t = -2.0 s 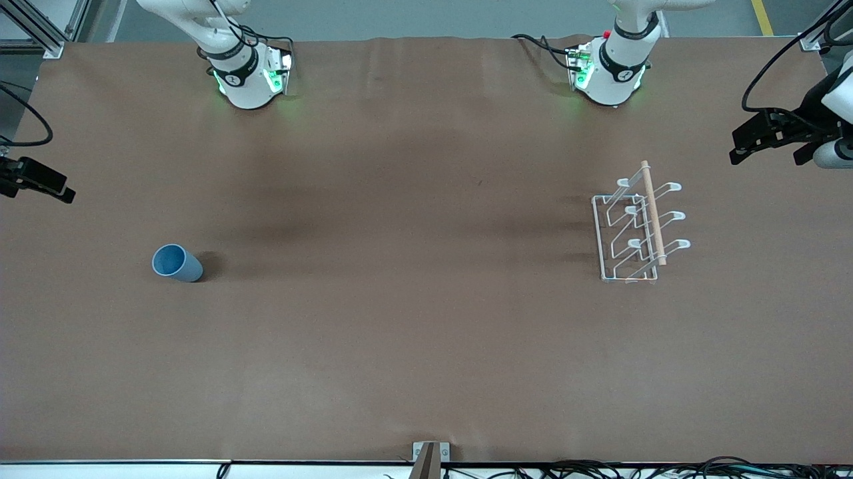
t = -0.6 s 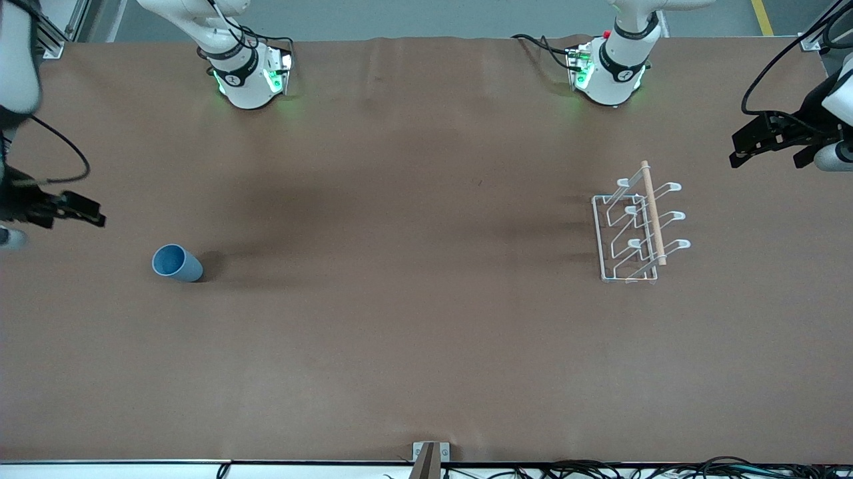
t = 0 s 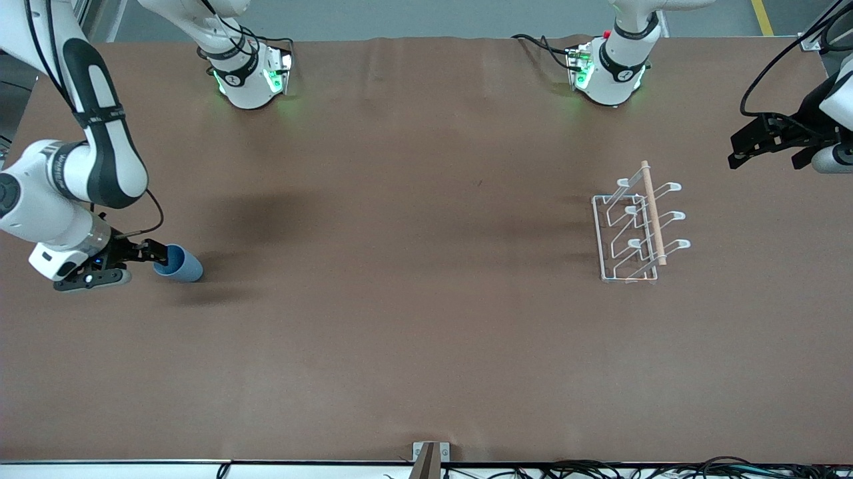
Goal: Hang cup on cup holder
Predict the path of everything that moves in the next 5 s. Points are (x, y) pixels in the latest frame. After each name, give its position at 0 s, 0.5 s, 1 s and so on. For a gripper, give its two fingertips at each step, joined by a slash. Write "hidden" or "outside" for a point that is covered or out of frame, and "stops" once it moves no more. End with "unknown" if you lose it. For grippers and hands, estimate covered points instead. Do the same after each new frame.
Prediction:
blue cup: (177, 262) (177, 262) (177, 262) (179, 253) (197, 231) (280, 212) (379, 185) (434, 165) stops
robot's left gripper: (733, 164)/(792, 164) (731, 164)/(790, 164) (728, 164)/(786, 165) (724, 166)/(783, 167) (724, 168)/(782, 169) (661, 152)/(718, 170) (541, 113)/(585, 145) (475, 111)/(514, 150) (448, 122)/(480, 163) (436, 135)/(464, 176) (425, 140)/(447, 183)
robot's right gripper: (123, 267)/(162, 261) (139, 267)/(173, 260) (159, 265)/(170, 263) (160, 259)/(162, 258) (181, 231)/(182, 231) (278, 206)/(279, 207) (376, 182)/(377, 182) (427, 162)/(428, 162) (430, 161)/(431, 162) stops

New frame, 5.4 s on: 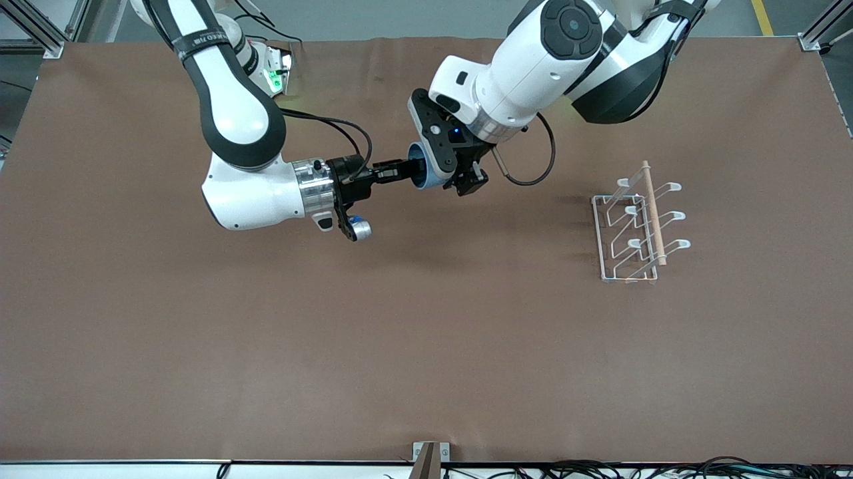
blue cup: (441, 164) (474, 170) (506, 176) (595, 187) (640, 196) (650, 230) (652, 245) (641, 243) (626, 244) (620, 249) (620, 249)
robot's left gripper: (430, 149)/(445, 185) (434, 151)/(449, 188) (486, 158)/(497, 194) (586, 169)/(598, 205) (636, 184)/(642, 219) (660, 219)/(659, 254) (668, 237)/(667, 270) (650, 230)/(650, 260) (650, 222)/(654, 259) (657, 220)/(676, 255) (658, 202)/(708, 222)
robot's right gripper: (435, 161)/(436, 161) (429, 164)/(436, 164) (324, 204)/(340, 208) (179, 218)/(205, 226) (54, 206)/(99, 215) (25, 183)/(75, 189) (26, 186)/(77, 190) (20, 185)/(73, 190) (18, 185)/(71, 190) (7, 184)/(61, 190) (5, 184)/(60, 190)

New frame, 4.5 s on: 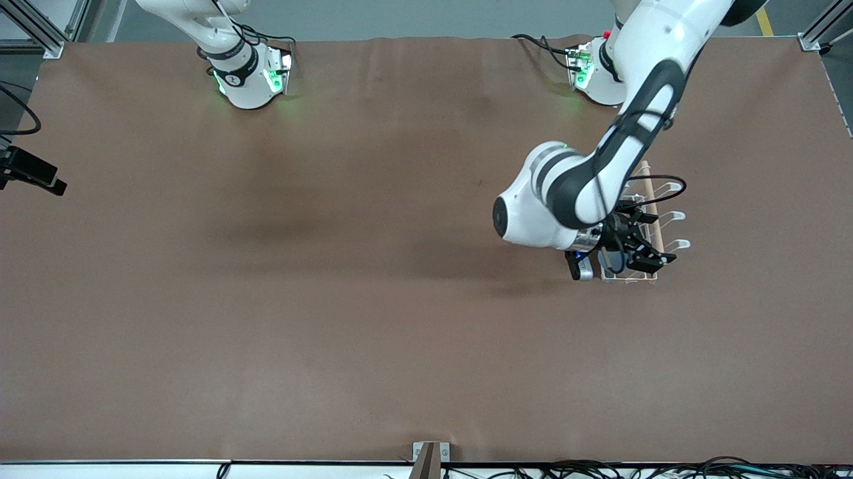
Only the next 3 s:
robot's left gripper: (657, 220)/(674, 256) (655, 203)/(703, 224) (710, 186)/(771, 196) (764, 156)/(826, 161) (763, 162)/(825, 165) (731, 149)/(792, 152) (735, 150)/(796, 152)

